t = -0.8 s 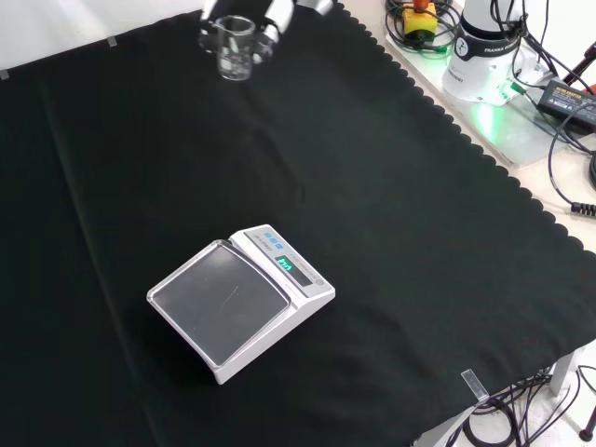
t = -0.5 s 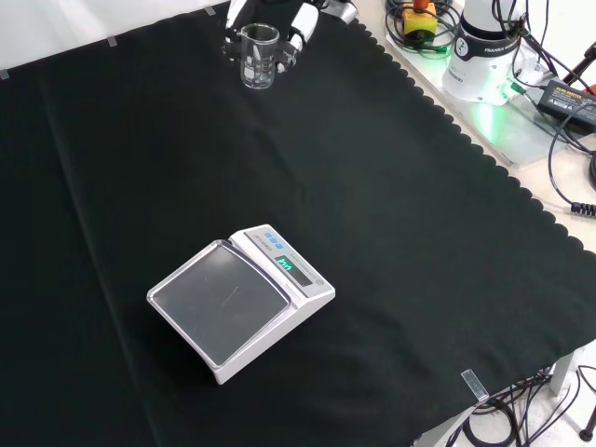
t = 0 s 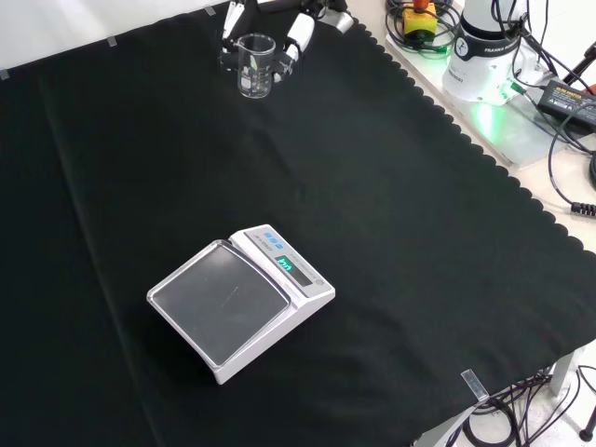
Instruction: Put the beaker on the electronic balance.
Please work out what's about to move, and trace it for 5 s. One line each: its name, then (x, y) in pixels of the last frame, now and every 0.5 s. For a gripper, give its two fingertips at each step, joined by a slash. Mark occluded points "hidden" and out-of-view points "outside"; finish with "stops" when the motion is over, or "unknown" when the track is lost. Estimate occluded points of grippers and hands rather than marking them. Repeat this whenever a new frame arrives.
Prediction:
clear glass beaker: (255, 66) (229, 103) (202, 139) (178, 183) (209, 257) (211, 274) (207, 283) (198, 287) (201, 287) (210, 283) (206, 283)
robot gripper: (228, 63)/(279, 73) (202, 102)/(253, 108) (175, 140)/(228, 142) (150, 187)/(204, 184) (182, 264)/(236, 257) (186, 280)/(236, 273) (182, 289)/(231, 282) (173, 293)/(221, 287) (176, 292)/(225, 290) (186, 289)/(236, 291) (181, 284)/(231, 286)

